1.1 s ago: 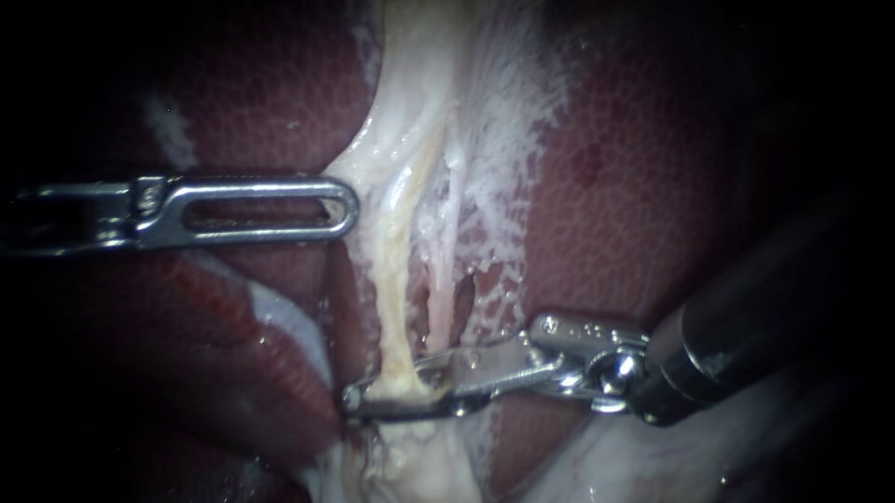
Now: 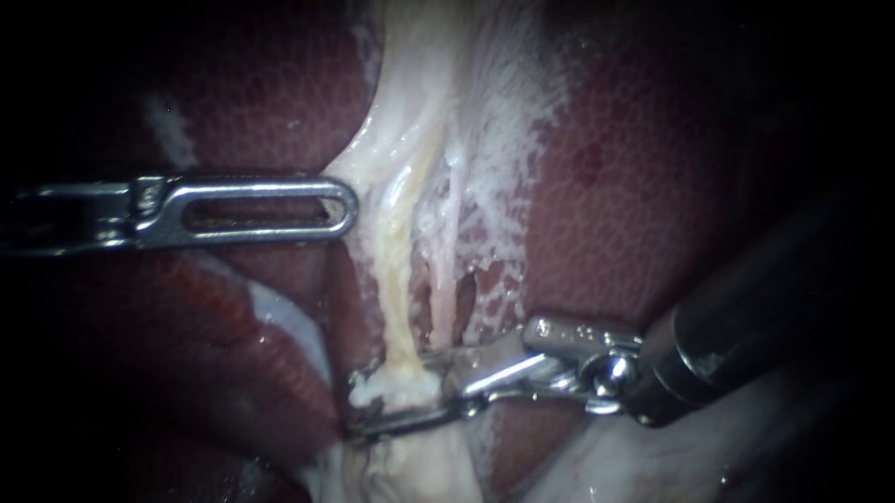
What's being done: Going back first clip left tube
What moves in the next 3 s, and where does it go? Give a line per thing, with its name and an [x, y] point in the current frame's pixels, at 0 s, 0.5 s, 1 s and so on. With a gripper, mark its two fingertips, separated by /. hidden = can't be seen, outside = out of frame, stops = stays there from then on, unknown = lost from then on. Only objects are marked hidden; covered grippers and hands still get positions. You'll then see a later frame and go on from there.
yellowish tube (cystic duct): [394, 272] [397, 268] [395, 269] [395, 270] [399, 270] [413, 270] [427, 271]
left gripper: [358, 205]/[352, 212] [358, 205]/[352, 212] [358, 205]/[352, 212] [357, 204]/[351, 211] [360, 205]/[355, 212] [379, 215]/[374, 222] [398, 225]/[392, 232]
right gripper: [355, 379]/[350, 435] [368, 354]/[375, 434] [389, 329]/[397, 416] [472, 288]/[480, 376] [550, 240]/[567, 335] [560, 231]/[575, 328] [569, 223]/[584, 320]

